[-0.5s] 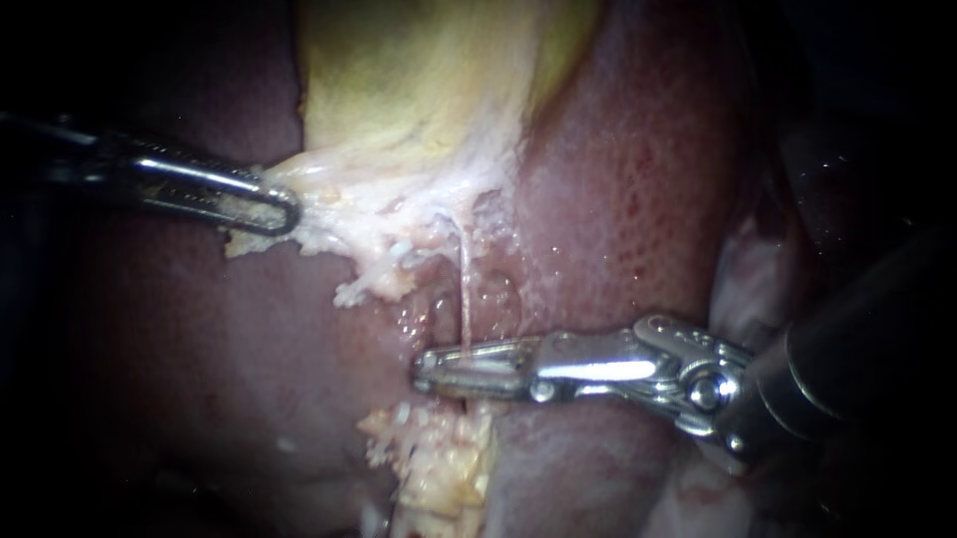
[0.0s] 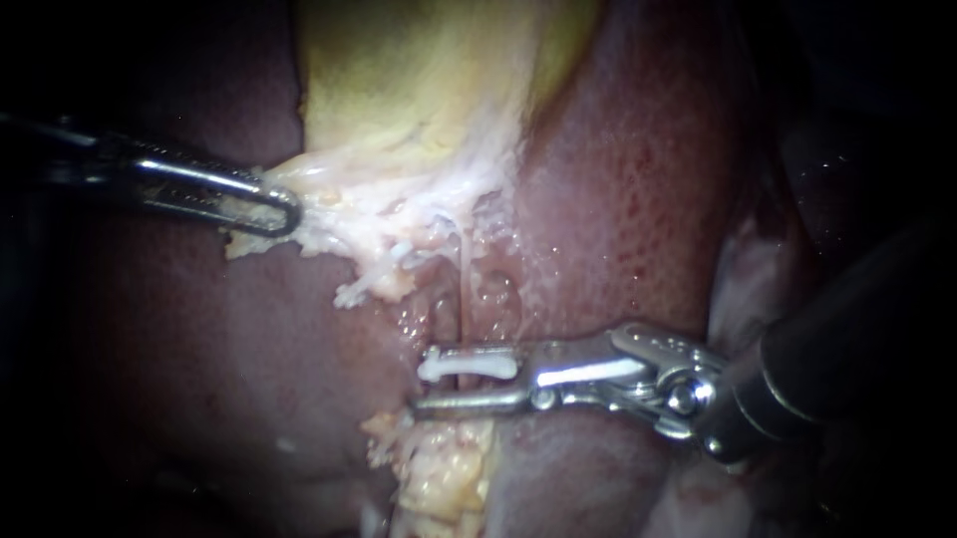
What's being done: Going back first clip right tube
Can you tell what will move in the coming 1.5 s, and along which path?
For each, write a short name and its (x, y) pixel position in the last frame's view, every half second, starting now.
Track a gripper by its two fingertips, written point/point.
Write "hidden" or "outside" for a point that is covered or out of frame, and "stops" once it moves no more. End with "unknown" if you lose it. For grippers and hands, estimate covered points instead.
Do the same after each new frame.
white surgical clip: (468, 365) (470, 345) stops
right gripper: (426, 353)/(408, 408) (446, 315)/(434, 378) (516, 287)/(512, 368) (573, 265)/(574, 360)

